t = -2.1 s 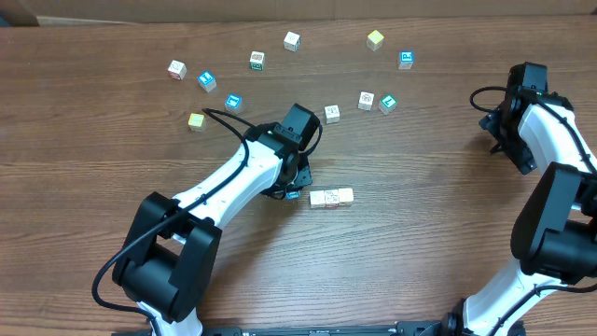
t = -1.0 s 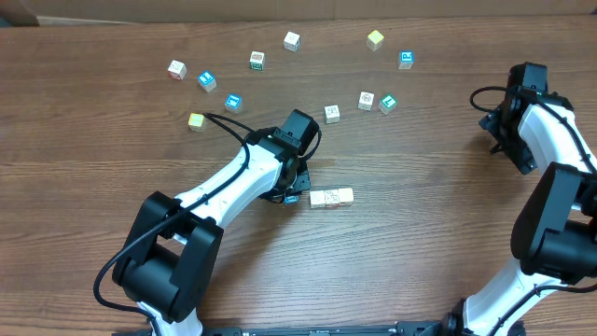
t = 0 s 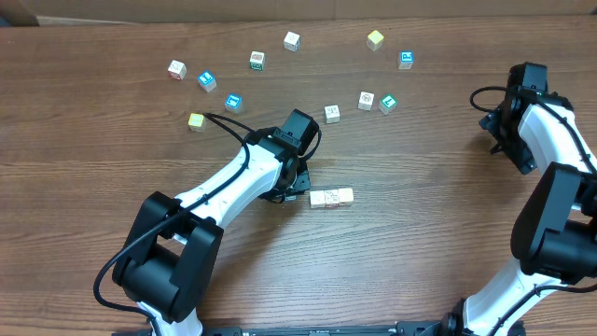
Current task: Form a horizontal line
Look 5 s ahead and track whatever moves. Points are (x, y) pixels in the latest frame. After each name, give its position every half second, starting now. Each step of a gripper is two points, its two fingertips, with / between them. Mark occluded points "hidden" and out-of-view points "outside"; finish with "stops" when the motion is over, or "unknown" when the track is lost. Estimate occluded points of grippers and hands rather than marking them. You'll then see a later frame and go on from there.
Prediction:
white cube with blue markings: (290, 193) (290, 192) (291, 191) (292, 193) (293, 199) (294, 201) (294, 201) (295, 201) (297, 202) stops
robot's left gripper: (281, 189)/(293, 187) (282, 184)/(297, 181) (288, 173)/(291, 173) (289, 178)/(289, 178) (291, 187)/(291, 187) (293, 187)/(293, 187) (279, 181)/(279, 181) (278, 197)/(278, 197) (286, 199)/(287, 199) (284, 205)/(287, 204) (286, 205)/(286, 205)

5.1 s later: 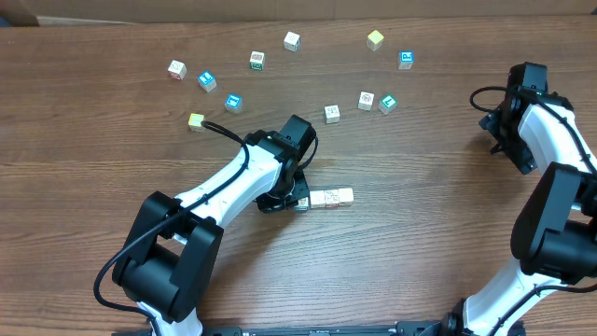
robot's left gripper: (287, 203)/(287, 203) (289, 201)/(289, 201) (291, 198)/(291, 198) (284, 209)/(284, 209) (299, 224)/(300, 224) (306, 221)/(306, 221) (305, 216)/(305, 216) (306, 214)/(306, 214) stops

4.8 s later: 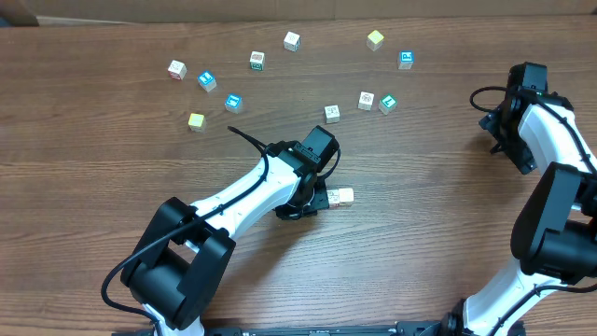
robot's left gripper: (307, 211)/(307, 211) (307, 210)/(307, 210) (311, 214)/(311, 214) (313, 199)/(313, 199) (270, 153)/(305, 145) (252, 147)/(288, 139) (266, 173)/(267, 173) (284, 192)/(285, 192) stops

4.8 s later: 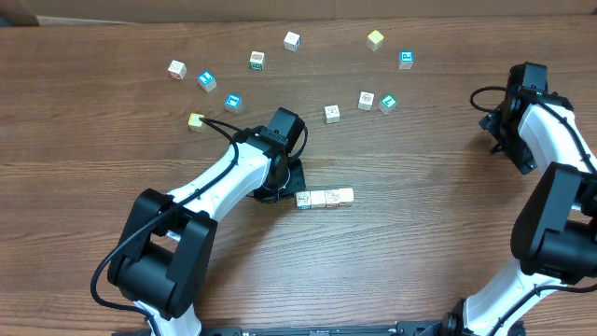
robot's left gripper: (289, 193)/(289, 193) (289, 194)/(289, 194) (291, 192)/(291, 191) (293, 193)/(293, 193) (289, 192)/(290, 192) (277, 177)/(278, 176) (229, 145)/(260, 133) (220, 145)/(259, 131) stops

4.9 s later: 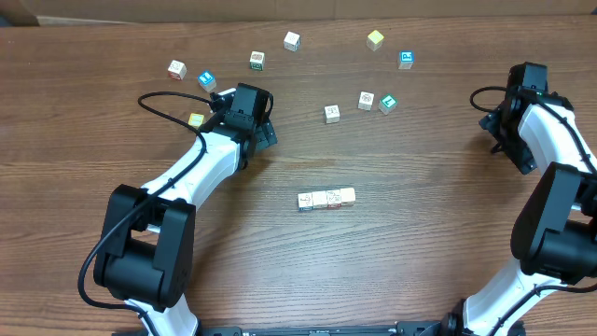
robot's left gripper: (220, 145)/(259, 130) (211, 141)/(250, 125) (152, 109)/(192, 94) (169, 145)/(209, 139) (178, 189)/(217, 186) (176, 198)/(217, 196) (174, 205)/(215, 203) (173, 215)/(215, 211) (169, 216)/(212, 212) (165, 205)/(210, 203) (158, 196)/(207, 197)

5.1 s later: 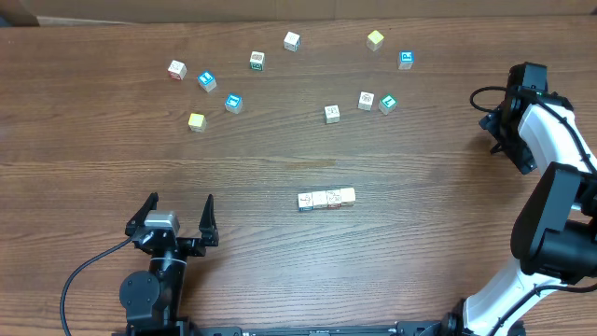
robot's right gripper: (498, 131)/(529, 163) (498, 131)/(529, 163) (498, 131)/(528, 163) (498, 131)/(528, 163) (498, 131)/(528, 163) (497, 131)/(528, 163) (461, 118)/(495, 146) (468, 95)/(505, 127) (466, 131)/(504, 163) (465, 129)/(504, 162) (442, 96)/(482, 115)

